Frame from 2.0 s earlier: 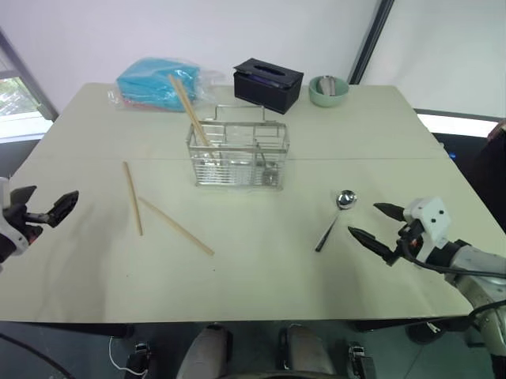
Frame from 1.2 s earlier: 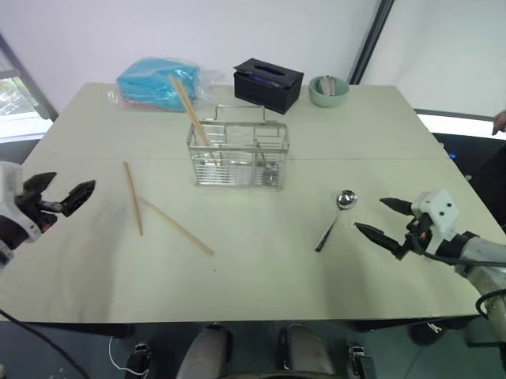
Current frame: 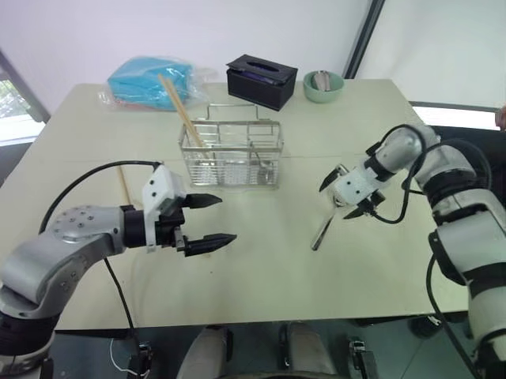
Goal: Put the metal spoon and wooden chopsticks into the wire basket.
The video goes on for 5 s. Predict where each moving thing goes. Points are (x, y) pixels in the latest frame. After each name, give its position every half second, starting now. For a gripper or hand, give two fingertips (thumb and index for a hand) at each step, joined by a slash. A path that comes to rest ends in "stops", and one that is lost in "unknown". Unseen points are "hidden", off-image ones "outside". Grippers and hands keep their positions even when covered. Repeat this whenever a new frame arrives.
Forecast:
metal spoon: (331, 217) (328, 216) (325, 216) (311, 194) (264, 85) (251, 95) (269, 155) (270, 156) (274, 157) stops
left gripper: (223, 201)/(237, 236) (220, 193)/(238, 227) (218, 178)/(238, 212) (209, 164)/(230, 197) (193, 141)/(215, 171) (191, 138)/(213, 170) (179, 132)/(206, 162) (84, 140)/(128, 150) (81, 160)/(127, 159) (109, 174)/(149, 171) (126, 178)/(132, 177)
right gripper: (319, 191)/(342, 219) (317, 203)/(338, 223) (319, 218)/(322, 221) (303, 198)/(305, 202) (262, 89)/(259, 96) (248, 92)/(245, 97) (273, 89)/(244, 107) (293, 128)/(278, 160) (303, 150)/(291, 187) (314, 155)/(296, 186) (317, 159)/(298, 191)
human hand: (502, 129)/(496, 125) outside outside outside outside outside (504, 120)/(498, 122) outside outside (486, 134)/(478, 126) (483, 144)/(478, 148)

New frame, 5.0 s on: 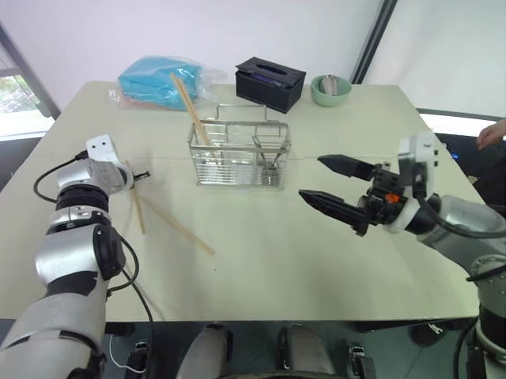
wooden chopstick: (135, 197) (118, 184) (131, 119) (162, 51) (187, 62) (198, 66) (211, 94) (222, 121) (224, 126) stops
left gripper: (126, 178)/(132, 177) (106, 163)/(111, 162) (116, 87)/(121, 87) (144, 10)/(149, 10) (169, 3)/(175, 4) (194, 38)/(199, 38) (182, 47)/(202, 45) (163, 49)/(201, 46) (133, 95)/(172, 84) (134, 179)/(166, 162) (140, 209)/(163, 194)
right gripper: (317, 159)/(298, 191) (315, 159)/(296, 193) (321, 163)/(302, 195) (328, 169)/(308, 199) (330, 169)/(308, 197) (327, 165)/(304, 193) (330, 162)/(307, 189) (332, 159)/(309, 186) (326, 159)/(303, 187) (315, 164)/(294, 193) (311, 170)/(292, 201)
human hand: (483, 144)/(478, 148) (485, 115)/(477, 110) outside outside outside outside outside outside outside outside outside

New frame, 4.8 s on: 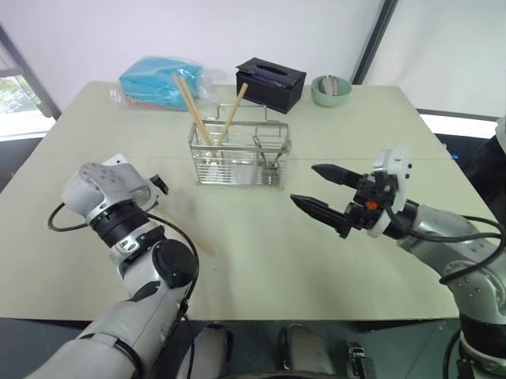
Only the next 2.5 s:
wooden chopstick: (177, 226) (174, 225) (143, 203) (100, 96) (169, 43) (217, 83)
left gripper: (137, 213)/(167, 193) (144, 202)/(156, 194) (111, 174)/(116, 170) outside outside (210, 28)/(217, 28)
right gripper: (311, 167)/(290, 196) (312, 176)/(294, 208) (311, 177)/(295, 210) (314, 165)/(298, 197) (322, 152)/(302, 183) (330, 148)/(307, 177)

